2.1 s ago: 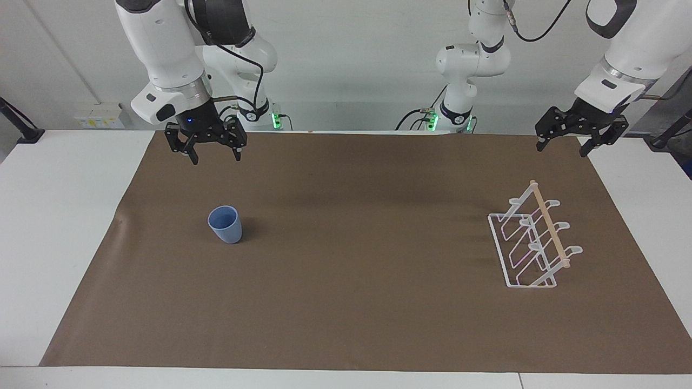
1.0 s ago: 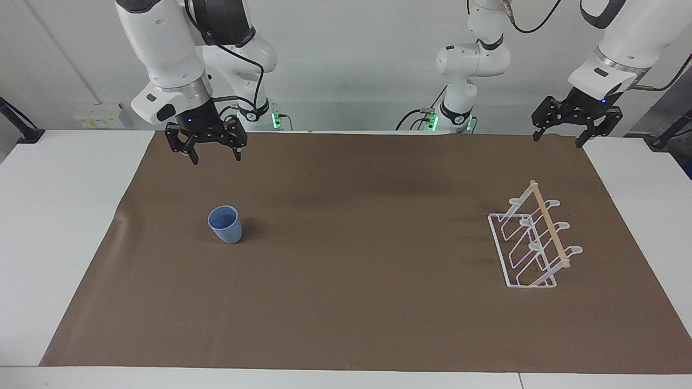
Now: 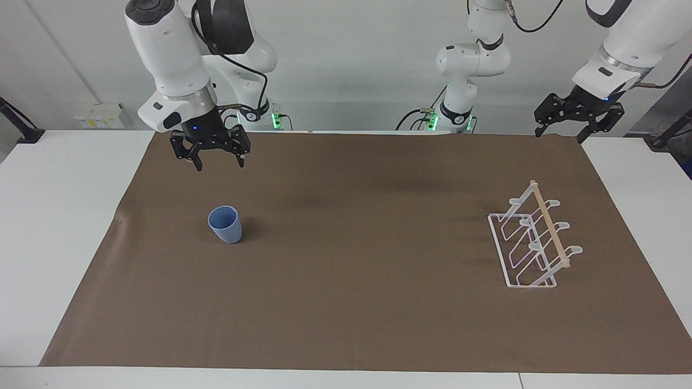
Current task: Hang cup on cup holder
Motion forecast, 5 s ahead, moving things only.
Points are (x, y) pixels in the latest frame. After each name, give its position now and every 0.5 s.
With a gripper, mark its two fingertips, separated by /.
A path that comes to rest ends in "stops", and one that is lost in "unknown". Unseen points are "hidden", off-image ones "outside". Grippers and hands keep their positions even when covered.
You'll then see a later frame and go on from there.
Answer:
blue plastic cup: (225, 224) (225, 224) (225, 224) (225, 224) (225, 224) (225, 224) (225, 224) (225, 224) (225, 224) (210, 222) (205, 215)
robot's right gripper: (203, 169)/(241, 165) (211, 186)/(247, 183) (219, 201)/(252, 197) (226, 214)/(257, 211) (226, 219)/(257, 216) (230, 221)/(253, 218) (230, 221)/(253, 218) (237, 221)/(240, 221) (237, 221)/(239, 221) (221, 215)/(223, 215) (237, 193)/(239, 193)

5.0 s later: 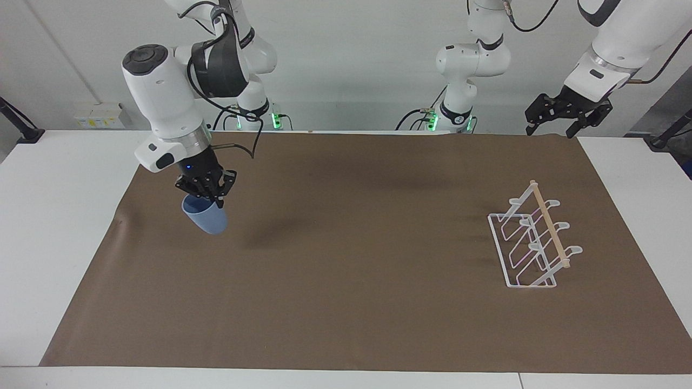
blue plastic cup: (204, 214) (316, 161) (352, 146) (405, 127) (422, 122) (423, 123) (423, 123) (422, 124) (428, 128) (452, 136) (495, 152)
robot's left gripper: (530, 132)/(567, 134) (527, 132)/(565, 139) (509, 128)/(543, 150) (483, 120)/(504, 149) (464, 114)/(476, 144) (450, 115)/(460, 143) (424, 119)/(433, 146) (424, 123)/(431, 145) (430, 127)/(439, 148) (455, 137)/(464, 157) (505, 143)/(518, 162)
robot's right gripper: (242, 190)/(244, 190) (322, 147)/(323, 146) (388, 119)/(390, 118) (407, 117)/(409, 117) (420, 120)/(421, 120) (420, 121)/(421, 121) (420, 121)/(421, 121) (420, 122)/(421, 122) (416, 121)/(424, 124) (405, 126)/(421, 122) (348, 159)/(370, 148)

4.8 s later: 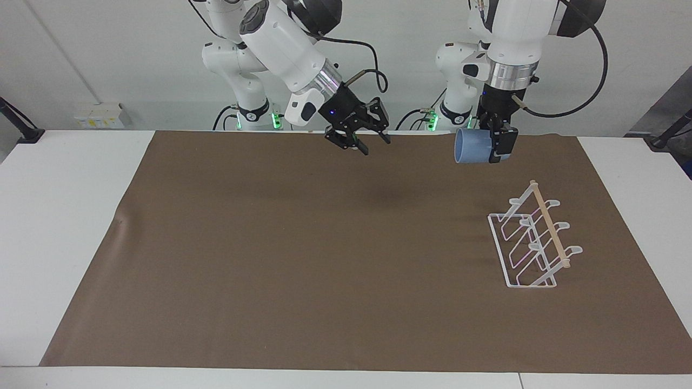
blue plastic cup: (481, 146) (518, 162) (544, 178) (546, 203) (542, 220) (547, 225) (550, 229) (555, 232) (558, 235) (543, 246) (521, 259)
robot's left gripper: (482, 141)/(493, 160) (530, 157)/(543, 176) (553, 176)/(569, 194) (550, 199)/(563, 219) (546, 209)/(559, 228) (552, 213)/(565, 232) (555, 216)/(567, 236) (560, 219)/(574, 238) (563, 223)/(577, 242) stops
robot's right gripper: (369, 149)/(389, 139) (312, 164)/(334, 157) (251, 167)/(273, 164) (219, 170)/(240, 168) (224, 161)/(246, 160) (222, 160)/(247, 158) (222, 160)/(247, 158) (226, 157)/(252, 154) (225, 154)/(261, 147) stops

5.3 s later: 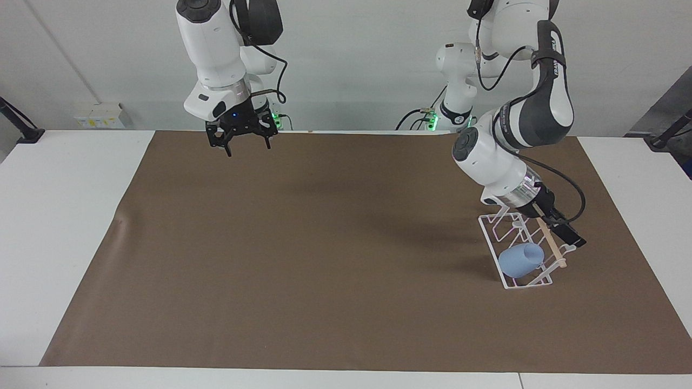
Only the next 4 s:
robot's left gripper: (561, 217)/(580, 240) (539, 189)/(568, 208) (516, 159)/(554, 171) (498, 142)/(535, 145) (510, 136)/(547, 138) (533, 126)/(572, 126) (537, 124)/(575, 124) (538, 128)/(577, 128) (533, 136)/(572, 138)

